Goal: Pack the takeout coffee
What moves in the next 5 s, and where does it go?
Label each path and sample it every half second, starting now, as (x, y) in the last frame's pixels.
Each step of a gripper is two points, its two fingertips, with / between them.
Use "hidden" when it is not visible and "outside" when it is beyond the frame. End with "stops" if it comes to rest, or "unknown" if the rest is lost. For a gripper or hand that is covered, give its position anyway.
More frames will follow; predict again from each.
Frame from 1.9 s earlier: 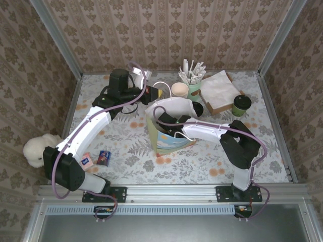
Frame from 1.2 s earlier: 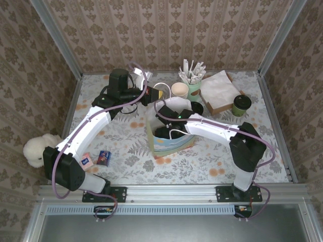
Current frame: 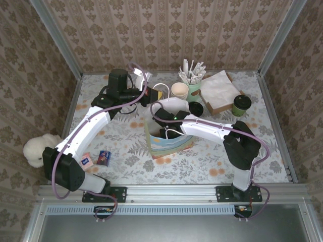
printed paper bag: (168, 128) (166, 127) (164, 126) (164, 126) (165, 127) (164, 127) (164, 127) (166, 128) (170, 129) (172, 130) (174, 132)
robot's right gripper: (168, 139)/(170, 139) (170, 139)/(174, 138) (166, 138)/(171, 137) (168, 141)/(173, 139) (167, 141)/(173, 139) (166, 140)/(173, 138) (166, 140)/(173, 138) (164, 138)/(173, 135) (162, 130)/(175, 127) (153, 120)/(170, 112) (166, 100)/(184, 95)

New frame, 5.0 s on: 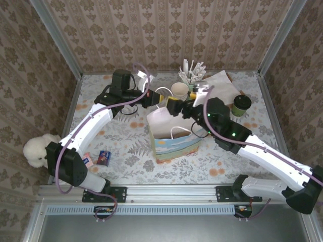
printed paper bag: (174, 133) (174, 131) (174, 132) (172, 130) (169, 129) (164, 125) (168, 126) (165, 124) (158, 121) stops
brown cardboard cup carrier: (174, 139) (174, 138) (174, 138) (172, 137) (169, 136) (166, 132) (167, 133) (162, 130) (156, 127) stops
robot's left gripper: (163, 98)/(163, 98) (165, 97)/(165, 97) (165, 98)/(165, 98) (166, 96)/(166, 96) (167, 95)/(167, 95) (164, 92)/(167, 95) (139, 78)/(152, 84) (120, 81)/(138, 83) (104, 89)/(124, 87) (108, 92)/(127, 88) (128, 106)/(147, 106)
robot's right gripper: (169, 97)/(188, 93) (183, 102)/(198, 94) (181, 109)/(188, 99) (174, 112)/(179, 103) (175, 110)/(177, 107) (174, 111)/(174, 110) (181, 116)/(182, 115) (180, 117)/(181, 116) (170, 116)/(170, 116) (169, 116)/(175, 114) (166, 110)/(176, 107)

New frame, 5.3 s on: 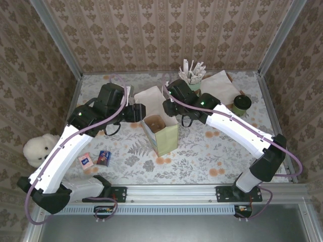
green coffee cup with black lid: (241, 105) (241, 105) (241, 105) (241, 105) (241, 105) (241, 106) (241, 110) (228, 122) (210, 136) (202, 140) (200, 141)
robot's left gripper: (131, 110)/(143, 110) (126, 111)/(143, 110) (119, 107)/(137, 102) (121, 107)/(137, 101) (133, 113)/(147, 110) (144, 121)/(156, 121) (140, 122)/(154, 122) (135, 123)/(149, 127) (126, 116)/(141, 119) stops
robot's right gripper: (167, 106)/(172, 104) (164, 111)/(180, 103) (204, 106)/(223, 104) (238, 102)/(255, 112) (237, 96)/(254, 104) (234, 98)/(250, 106) (234, 100)/(249, 108) (225, 115)/(240, 122) (200, 131)/(217, 134) (190, 137)/(207, 137) (190, 136)/(210, 137)

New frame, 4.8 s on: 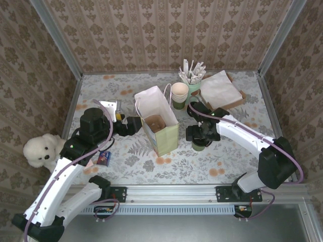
green coffee cup with black lid: (200, 141) (200, 141) (200, 141) (200, 141) (200, 141) (200, 141) (200, 141) (200, 141) (200, 141) (203, 131) (198, 100)
robot's left gripper: (125, 116)/(140, 118) (123, 117)/(139, 119) (122, 118)/(138, 119) (122, 118)/(138, 119) (122, 118)/(138, 118) (122, 118)/(138, 118) (122, 118)/(138, 119) (122, 118)/(138, 119) (121, 119)/(138, 119) (121, 117)/(137, 118) (118, 112)/(134, 111)
robot's right gripper: (191, 138)/(210, 138) (191, 138)/(211, 138) (190, 137)/(210, 137) (191, 138)/(210, 138) (191, 139)/(210, 139) (191, 139)/(210, 140) (192, 142)/(211, 142) (191, 140)/(211, 140) (193, 140)/(210, 140) (195, 130)/(212, 130) (193, 102)/(211, 102)

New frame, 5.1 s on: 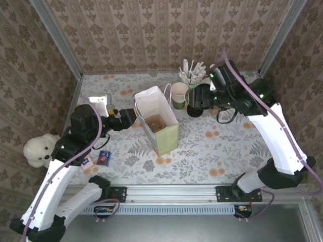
green coffee cup with black lid: (197, 96) (168, 93) (164, 102) (161, 109) (158, 116) (158, 118) (159, 120) (159, 120) (158, 118) (158, 119) (157, 123)
robot's left gripper: (118, 111)/(134, 110) (129, 105)/(143, 103) (135, 106)/(139, 106) (139, 107)/(140, 107) (138, 109)/(139, 109) (138, 111)/(138, 111) (141, 113)/(141, 113) (141, 114)/(141, 114) (141, 113)/(141, 113) (140, 115)/(140, 115) (140, 115)/(142, 116)
robot's right gripper: (193, 99)/(212, 99) (165, 98)/(184, 94) (158, 106)/(177, 103) (154, 111)/(173, 109) (149, 117)/(167, 115) (151, 120)/(169, 118) (150, 122)/(168, 120) (149, 120)/(167, 119) (148, 117)/(166, 116) (149, 117)/(166, 115) (149, 124)/(165, 121)

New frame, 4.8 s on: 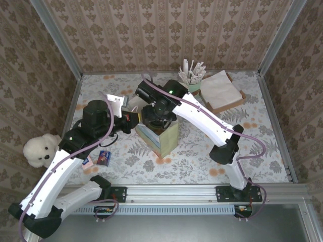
printed paper bag: (155, 124) (155, 126) (158, 131) stops
brown cardboard cup carrier: (155, 128) (154, 129) (157, 133) stops
robot's left gripper: (140, 115)/(140, 115) (122, 110)/(134, 113) (115, 96)/(132, 99) (129, 98)/(142, 107) (136, 103)/(143, 108) (141, 107)/(143, 108) (143, 107)/(143, 107) stops
robot's right gripper: (149, 120)/(166, 118) (151, 129)/(167, 124) (156, 139)/(169, 130) (158, 141)/(170, 131) (159, 141)/(171, 130) (158, 140)/(171, 131) (159, 140)/(171, 130) (162, 145)/(174, 135) stops

